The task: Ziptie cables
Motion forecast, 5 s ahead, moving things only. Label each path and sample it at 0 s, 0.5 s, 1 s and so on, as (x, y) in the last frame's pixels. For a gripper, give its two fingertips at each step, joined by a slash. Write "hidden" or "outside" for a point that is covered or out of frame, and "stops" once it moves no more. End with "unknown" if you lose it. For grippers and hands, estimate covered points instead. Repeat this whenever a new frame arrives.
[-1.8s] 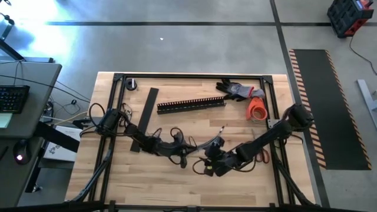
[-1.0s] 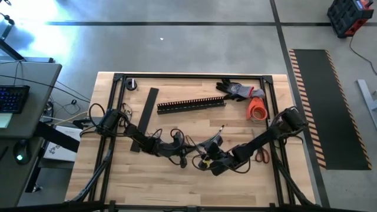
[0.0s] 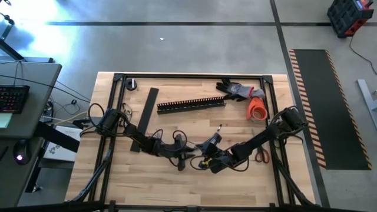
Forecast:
black zip tie: (194, 146) (197, 149) (200, 151) (203, 151) (204, 149) (204, 149) (204, 149) (203, 149) (202, 149) stops
robot's left gripper: (195, 152)/(195, 156) (196, 155)/(196, 161) (196, 156)/(196, 159) (204, 158)/(204, 158) (204, 157)/(204, 157) (204, 157)/(204, 157) (204, 157)/(204, 157) (204, 155)/(204, 156) (201, 146)/(202, 154) stops
robot's right gripper: (197, 145)/(197, 145) (198, 143)/(198, 143) (200, 142)/(200, 142) (207, 158)/(208, 153) (210, 156)/(213, 150) (210, 153)/(211, 150) (211, 152)/(212, 150) (211, 149)/(211, 149) (208, 150)/(208, 150) (203, 153)/(203, 153) (202, 151)/(202, 151)

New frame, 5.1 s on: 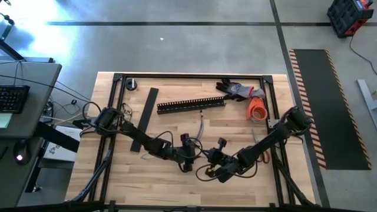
robot's left gripper: (200, 147)/(201, 156) (197, 149)/(198, 157) (194, 157)/(195, 164) (197, 149)/(197, 154) (197, 148)/(196, 152) (196, 151)/(196, 152) stops

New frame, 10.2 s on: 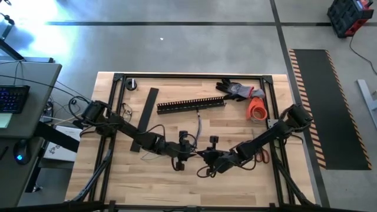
robot's right gripper: (197, 153)/(197, 153) (197, 153)/(197, 153) (200, 153)/(200, 153) (221, 164)/(221, 164) (214, 165)/(214, 162) (195, 155)/(196, 150) (194, 152)/(194, 152) (208, 160)/(208, 160) (210, 162)/(210, 158) (195, 155)/(196, 147) (192, 153)/(192, 150)

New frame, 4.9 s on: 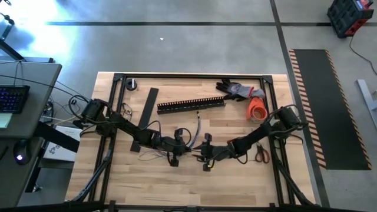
black zip tie: (200, 151) (200, 152) (200, 154) (206, 155) (210, 153) stops
robot's right gripper: (192, 154)/(192, 149) (192, 152)/(192, 152) (199, 158)/(199, 158) (219, 163)/(219, 163) (241, 157)/(241, 157) (208, 153)/(209, 151) (196, 154)/(196, 150) (194, 152)/(194, 150) stops

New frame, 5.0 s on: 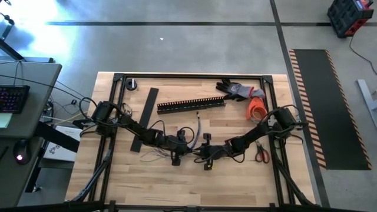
robot's right gripper: (193, 153)/(193, 150) (193, 152)/(193, 150) (193, 151)/(193, 151) (201, 154)/(201, 154) (219, 160)/(219, 160) (236, 155)/(236, 154) (201, 160)/(201, 152) (193, 155)/(193, 152) (195, 152)/(195, 152) (206, 157)/(206, 157) (207, 156)/(208, 151)

